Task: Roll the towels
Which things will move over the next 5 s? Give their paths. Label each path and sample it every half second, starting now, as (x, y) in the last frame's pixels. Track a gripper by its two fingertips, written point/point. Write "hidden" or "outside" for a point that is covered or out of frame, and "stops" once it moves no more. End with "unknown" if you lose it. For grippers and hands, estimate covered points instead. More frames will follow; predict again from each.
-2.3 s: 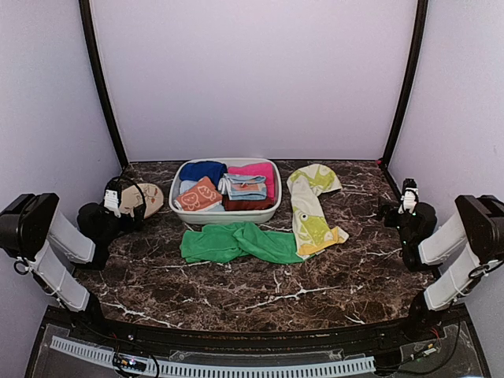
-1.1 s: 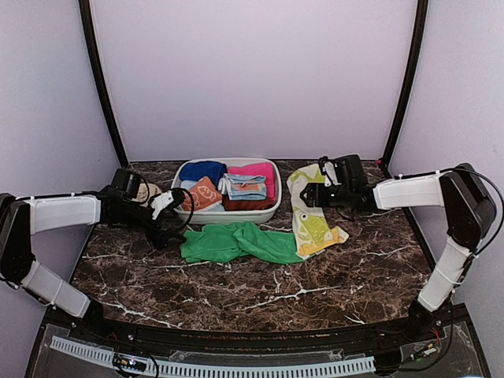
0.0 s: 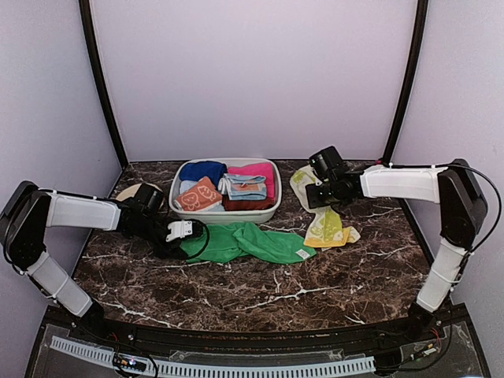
robot's left gripper: (186, 239)/(187, 256) (185, 248)/(185, 248) (182, 227)/(182, 227) (176, 238)/(177, 250) (179, 248)/(179, 261) (182, 248)/(181, 258) (179, 250)/(179, 260) (183, 240)/(183, 248) (181, 244)/(181, 255) (182, 249)/(182, 250) (184, 241)/(184, 242)
robot's right gripper: (309, 198)/(323, 195) (295, 246)/(309, 239) (288, 256)/(309, 243) (290, 266)/(308, 252) (291, 267)/(307, 255) (292, 266)/(307, 255) (293, 264)/(307, 253) (293, 262)/(307, 252) (294, 262)/(307, 252) (294, 263)/(307, 253) (290, 263)/(300, 256)

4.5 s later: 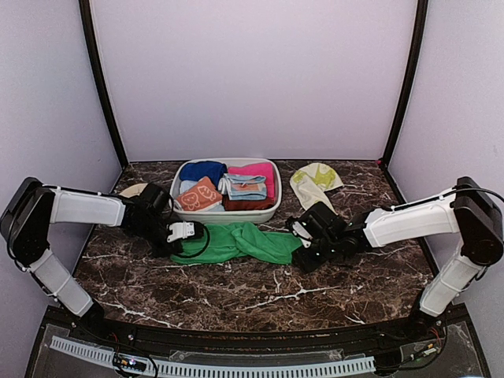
robot's left gripper: (182, 249)/(182, 251) (184, 241)/(184, 242) (181, 232)/(181, 233) (174, 239)/(176, 253) (186, 239)/(187, 254) (187, 239)/(188, 249) (188, 233)/(188, 244) (186, 240)/(186, 250) (188, 243)/(188, 243) (190, 242)/(190, 246) (192, 242)/(192, 246)
robot's right gripper: (294, 263)/(307, 253) (290, 264)/(301, 255) (298, 249)/(298, 249) (312, 217)/(312, 217) (323, 217)/(323, 217) (323, 222)/(323, 222) (323, 223)/(323, 223) (322, 224)/(323, 223) stops

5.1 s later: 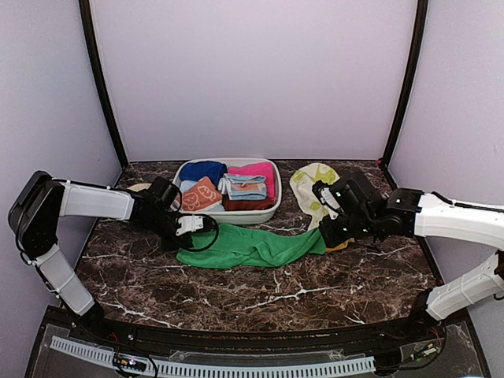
green towel: (247, 246) (247, 245) (249, 241) (248, 230) (240, 214) (240, 261) (241, 278) stops
white and yellow-green patterned towel: (320, 206) (320, 206) (320, 206) (320, 206) (320, 206) (319, 208) (319, 209) (319, 209) (323, 209) (330, 207) (331, 207)
robot's left gripper: (192, 241)/(192, 246) (194, 239)/(194, 239) (190, 217)/(190, 217) (158, 193)/(159, 194) (146, 168)/(146, 169) (139, 253)/(140, 259) (139, 244)/(142, 264) (141, 239)/(148, 250) (146, 236)/(151, 245) (144, 231)/(151, 241) (146, 236)/(151, 243)
robot's right gripper: (321, 227)/(321, 227) (321, 228)/(321, 227) (321, 220)/(321, 220) (324, 196)/(324, 196) (323, 169)/(323, 169) (301, 261)/(301, 261) (296, 285)/(310, 274) (313, 239)/(324, 237) (333, 230)/(337, 230) (318, 223)/(328, 222) (312, 247)/(320, 246)

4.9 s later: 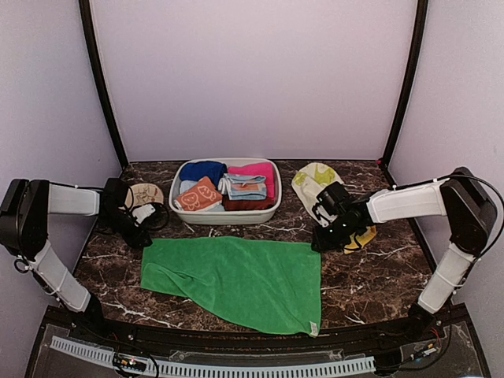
green towel: (243, 279) (243, 279) (239, 265) (228, 248) (213, 242) (221, 260) (225, 261) (225, 249) (223, 249) (224, 260) (226, 265)
robot's left gripper: (145, 235)/(151, 244) (152, 241)/(152, 241) (140, 216)/(141, 216) (109, 189)/(109, 189) (77, 194)/(77, 195) (95, 207)/(95, 208) (124, 212)/(124, 212) (130, 200)/(130, 200) (128, 197)/(129, 197) (127, 233)/(127, 233) (125, 254)/(126, 254)
robot's right gripper: (312, 247)/(322, 246) (314, 247)/(315, 247) (321, 224)/(321, 224) (335, 216)/(335, 216) (348, 209)/(349, 209) (341, 206)/(341, 206) (323, 219)/(323, 219) (318, 206)/(318, 206) (318, 200)/(318, 200) (328, 243)/(328, 243) (328, 264)/(329, 264)

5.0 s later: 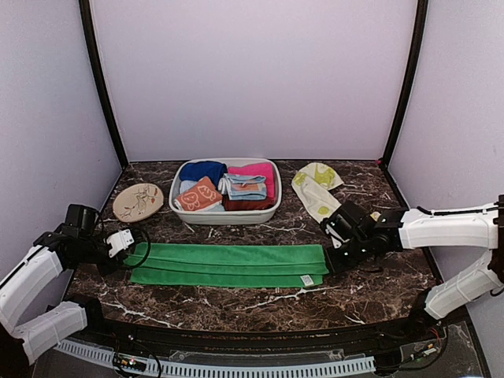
green towel: (226, 265) (225, 261) (222, 240) (217, 235) (214, 255) (220, 254) (220, 261) (220, 271) (223, 261) (222, 266) (221, 271)
robot's left gripper: (126, 255)/(126, 256) (121, 227)/(122, 228) (106, 197)/(106, 198) (72, 185)/(72, 185) (101, 205)/(102, 206) (120, 206)/(120, 206) (120, 218)/(121, 219) (120, 246)/(120, 246) (117, 222)/(117, 222) (119, 215)/(119, 215) (121, 244)/(121, 245)
robot's right gripper: (328, 265)/(328, 265) (320, 230)/(321, 230) (335, 208)/(336, 208) (365, 194)/(365, 194) (331, 208)/(331, 208) (316, 212)/(316, 212) (323, 239)/(323, 239) (320, 261)/(320, 261) (311, 210)/(311, 210) (314, 213)/(314, 213) (321, 252)/(321, 252)

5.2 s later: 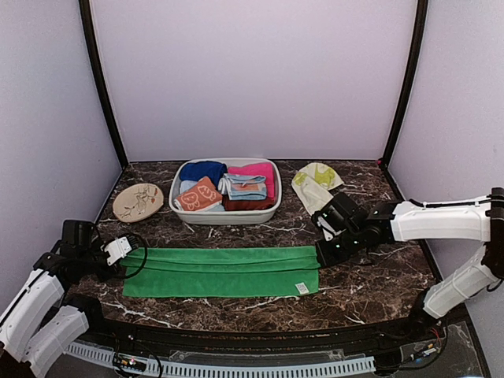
robot's left gripper: (121, 256)/(121, 256) (120, 263)/(120, 263) (118, 266)/(119, 267) (112, 253)/(119, 276) (127, 242)/(132, 260) (127, 258)/(132, 276) (124, 249)/(130, 272) (132, 245)/(139, 272) (130, 252)/(135, 283) (136, 250)/(142, 276) (139, 244)/(145, 274)
robot's right gripper: (319, 259)/(319, 259) (322, 270)/(322, 270) (320, 281)/(320, 280) (317, 278)/(331, 273) (308, 268)/(318, 265) (307, 291)/(315, 289) (316, 290)/(327, 287) (314, 265)/(316, 265) (317, 251)/(318, 251) (287, 264)/(287, 264) (289, 255)/(300, 255)

